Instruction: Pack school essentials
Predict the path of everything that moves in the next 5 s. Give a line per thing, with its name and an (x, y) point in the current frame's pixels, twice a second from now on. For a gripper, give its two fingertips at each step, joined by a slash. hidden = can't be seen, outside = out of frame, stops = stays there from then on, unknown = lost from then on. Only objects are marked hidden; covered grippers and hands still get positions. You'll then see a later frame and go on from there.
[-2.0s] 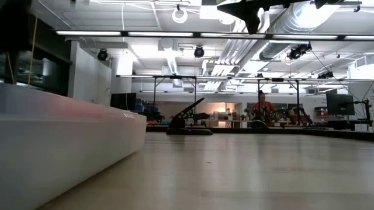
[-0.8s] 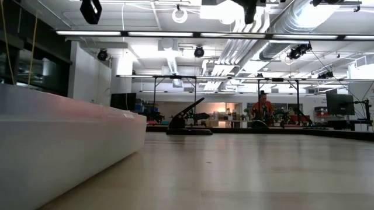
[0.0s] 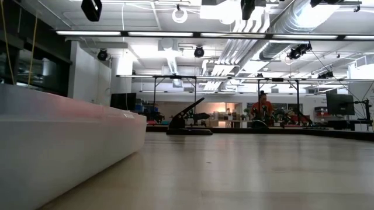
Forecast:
robot's left gripper: outside outside (137, 22)/(143, 12) (133, 82)/(139, 80) (130, 109)/(127, 109) (130, 121)/(126, 121) (132, 124)/(126, 125) (130, 126)/(125, 127) (129, 127)/(126, 127) (133, 116)/(131, 116) (151, 70)/(150, 70)

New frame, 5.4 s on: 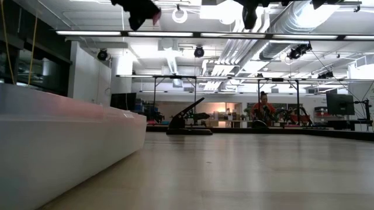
pink eraser: (156, 16) hidden hidden hidden hidden (25, 57) hidden hidden hidden hidden hidden
robot's left gripper: (159, 8)/(159, 3) outside outside outside outside (12, 59)/outside (20, 101)/outside (23, 102)/outside (48, 92)/(6, 99) outside outside

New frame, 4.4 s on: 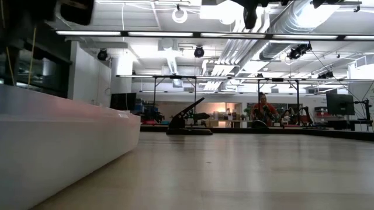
translucent pencil case with orange lid: (58, 139) (58, 139) (58, 139) (60, 140) (61, 140) (63, 142) (76, 144) (89, 141) (87, 139) (89, 140) (86, 133)
robot's right gripper: outside outside outside outside outside outside (226, 58)/(226, 58) (184, 121)/(184, 121) (162, 122)/(162, 122) stops

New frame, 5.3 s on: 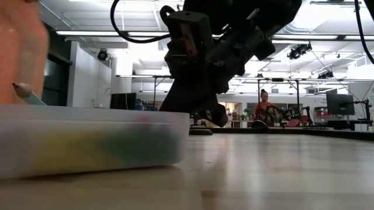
translucent pencil case with orange lid: (76, 121) (81, 121) (87, 120) (92, 120) (92, 120) (92, 120) (96, 120) (99, 120) (92, 121) (87, 121) (89, 122)
robot's left gripper: outside outside (107, 0)/(106, 0) outside outside outside outside (22, 107)/(22, 107) (63, 109)/(63, 109) (93, 106)/(93, 106) (83, 85)/(83, 85)
robot's right gripper: (159, 121)/(159, 121) (158, 120)/(158, 120) (159, 121)/(159, 121) (158, 120)/(158, 120) (176, 115)/(176, 115) (187, 72)/(187, 72) (208, 91)/(208, 91) (188, 113)/(188, 113) (185, 119)/(185, 119) (180, 111)/(180, 111) (184, 67)/(184, 67)

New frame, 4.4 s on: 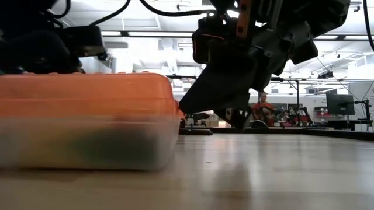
robot's left gripper: (89, 106)/(89, 106) (83, 98)/(83, 98) outside (120, 10)/(120, 10) (113, 68)/(113, 68) (112, 59)/(112, 59) outside outside outside outside outside
robot's right gripper: (180, 111)/(180, 111) (187, 80)/(187, 80) (160, 53)/(160, 53) (159, 83)/(159, 83) (171, 102)/(171, 102) (173, 97)/(173, 97) (181, 13)/(181, 13) outside outside stops

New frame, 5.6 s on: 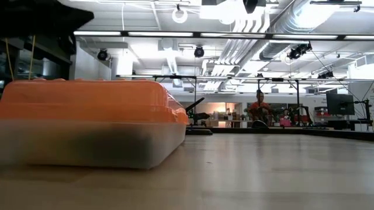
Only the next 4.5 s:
robot's left gripper: (94, 5)/(94, 5) (95, 36)/(95, 36) (94, 33)/(94, 33) (91, 35)/(91, 35) (91, 35)/(91, 35) (92, 35)/(92, 35) (92, 34)/(92, 34) stops
robot's right gripper: outside outside outside outside (283, 9)/(283, 9) (293, 31)/(293, 31) (290, 56)/(290, 56) stops

